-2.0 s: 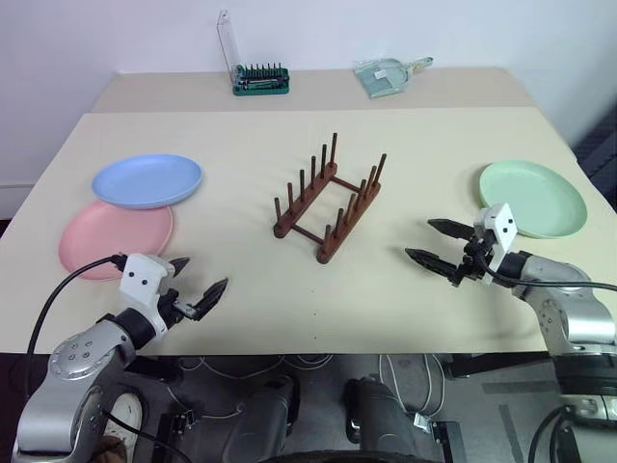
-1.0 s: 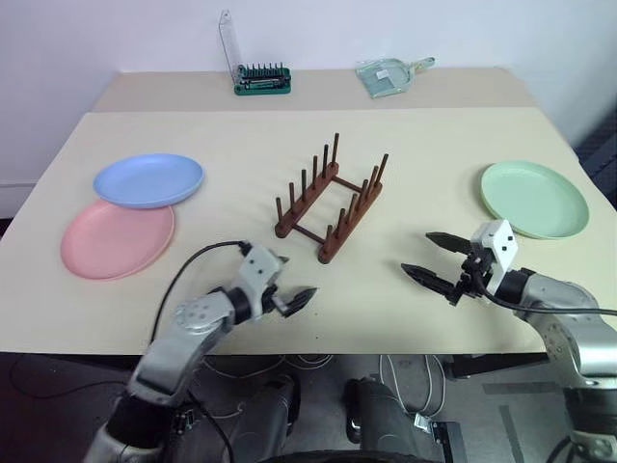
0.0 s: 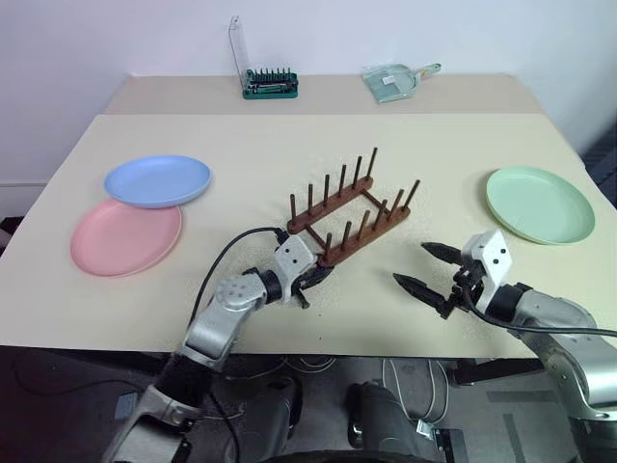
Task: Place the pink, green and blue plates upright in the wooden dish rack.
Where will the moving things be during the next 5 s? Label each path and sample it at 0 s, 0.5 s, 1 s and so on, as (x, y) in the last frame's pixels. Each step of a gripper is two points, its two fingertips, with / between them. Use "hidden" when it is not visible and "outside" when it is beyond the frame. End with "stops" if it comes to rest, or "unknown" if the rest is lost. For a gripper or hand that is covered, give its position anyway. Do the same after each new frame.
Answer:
wooden dish rack: (350, 213) (361, 234) (358, 234) (354, 230) (351, 215) (353, 215) stops
pink plate: (126, 234) (124, 234) (121, 237) (118, 240) (114, 243) (112, 243) (115, 240) (120, 240) (112, 208) (73, 123) (230, 83)
green plate: (540, 205) (539, 204) (534, 201) (525, 201) (525, 200) (528, 200) (532, 203) stops
blue plate: (158, 181) (156, 181) (152, 183) (149, 186) (145, 188) (144, 186) (148, 183) (150, 179) (161, 176) (177, 180) (175, 182)
left gripper: (322, 257)/(334, 268) (314, 257)/(327, 293) (319, 286)/(325, 299) (318, 280)/(320, 284) (286, 254)/(288, 257) (185, 249)/(208, 247) (66, 248)/(103, 240) (74, 266)/(84, 266) (55, 231)/(59, 233) (9, 147)/(10, 147) (153, 71)/(159, 69)
right gripper: (420, 244)/(392, 274) (433, 255)/(403, 284) (418, 266)/(408, 277) (403, 258)/(401, 261) (394, 253)/(392, 256) (383, 254)/(378, 274) (360, 243)/(354, 290) (354, 241)/(349, 289) (350, 222)/(342, 273) (335, 180)/(326, 238) (304, 136)/(296, 197)

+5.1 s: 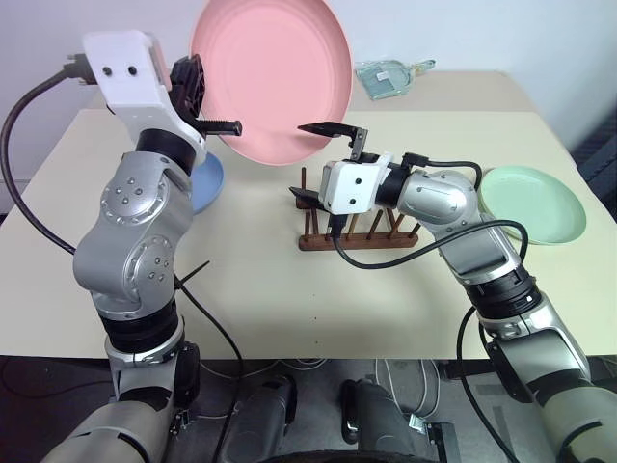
wooden dish rack: (357, 214) (352, 212) (349, 212) stops
pink plate: (271, 77) (287, 85) (336, 79) (397, 72) (402, 109) (403, 132) (407, 155) (404, 172) stops
green plate: (532, 205) (527, 203) (523, 200) (518, 197) (518, 197) (519, 197) (521, 197) (517, 195) (529, 182) (524, 138) (444, 25)
blue plate: (174, 182) (169, 182) (166, 184) stops
left gripper: (191, 56)/(199, 54) (208, 71)/(215, 69) (201, 121)/(224, 130) (194, 181)/(237, 205) (258, 240)/(288, 275) (262, 241)/(291, 276) (264, 242)/(294, 277) (270, 243)/(298, 279) (280, 248)/(306, 287) (289, 253)/(314, 293) (292, 253)/(317, 293)
right gripper: (297, 127)/(289, 188) (276, 166)/(278, 174) (333, 138)/(327, 146) (407, 101)/(390, 111) (419, 106)/(413, 107) (455, 107)/(449, 108) (500, 107)/(494, 106) (536, 162)/(500, 174) (519, 177)/(501, 185) (497, 152)/(493, 157) (446, 25)/(438, 27)

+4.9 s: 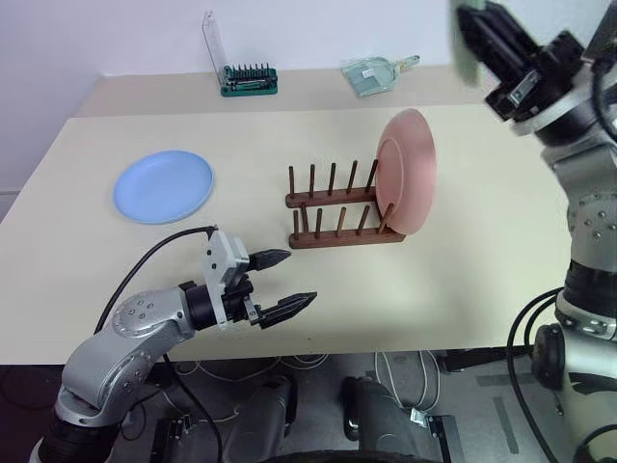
green plate: (467, 5) (354, 106) (351, 128) (353, 149) (355, 165) (355, 168) stops
blue plate: (164, 187) (162, 187) (161, 187) (162, 187) (162, 187) (160, 187) (159, 186) (158, 185) (176, 119) (246, 72) (286, 82)
left gripper: (292, 253)/(317, 293) (291, 252)/(317, 291) (291, 252)/(317, 291) (290, 252)/(317, 291) (290, 252)/(317, 290) (231, 235)/(251, 262) (171, 218)/(186, 233) (125, 205)/(130, 208) (119, 128)/(125, 127) (173, 64)/(179, 62) (207, 70)/(215, 68)
right gripper: (465, 5)/(457, 8) (369, 104)/(362, 106) (365, 111)/(358, 112) (363, 117)/(356, 117) (370, 116)/(359, 115) (356, 125)/(344, 140) (343, 135)/(329, 165) (332, 142)/(316, 185) (328, 145)/(312, 188) (300, 120)/(290, 165) (282, 142)/(285, 174)

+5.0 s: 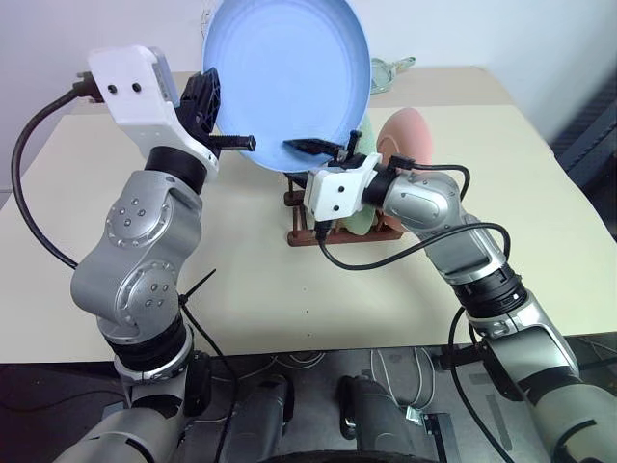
pink plate: (405, 170) (405, 170) (404, 170) (397, 170) (393, 170) (391, 170) (395, 169) (407, 170) (424, 171) (427, 172) (429, 172)
green plate: (356, 173) (355, 173) (353, 173) (347, 172) (343, 172) (346, 171) (358, 172) (370, 176) (376, 180) (377, 180) (362, 174)
blue plate: (286, 82) (278, 79) (273, 45) (274, 96) (286, 121) (292, 150) (294, 168) (296, 176) (302, 176) stops
left gripper: (207, 70)/(215, 68) (178, 63)/(212, 52) (15, 78)/(70, 64) (219, 232)/(249, 253) (239, 243)/(266, 267) (242, 244)/(269, 268) (244, 242)/(272, 266) (250, 241)/(277, 266) (259, 247)/(285, 273) (281, 255)/(303, 285) (290, 256)/(312, 287)
right gripper: (282, 142)/(285, 174) (275, 158)/(278, 167) (263, 118)/(261, 126) (278, 112)/(265, 117) (291, 113)/(281, 114) (293, 131)/(287, 132) (297, 142)/(284, 142) (329, 145)/(311, 146) (399, 144)/(393, 150) (422, 177)/(420, 182) (393, 185)/(391, 189)

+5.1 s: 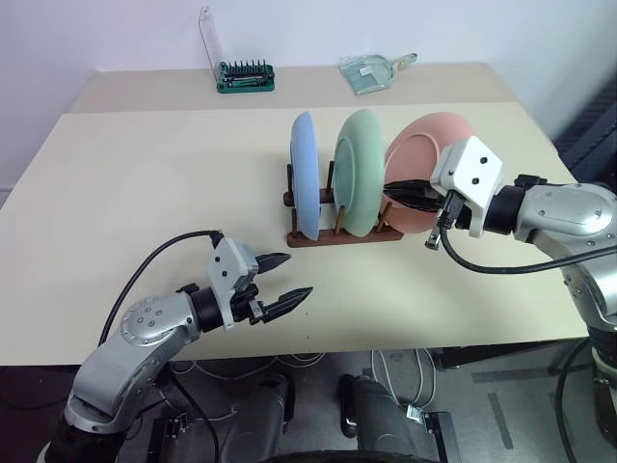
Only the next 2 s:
pink plate: (430, 173) (428, 173) (424, 173) (412, 172) (404, 171)
left gripper: (291, 256)/(313, 287) (292, 257)/(313, 288) (292, 260)/(313, 291) (289, 259)/(311, 291) (228, 253)/(254, 277)
right gripper: (385, 185)/(383, 189) (472, 123)/(470, 127) (480, 155)/(479, 160) (448, 168)/(447, 172) (459, 188)/(457, 192)

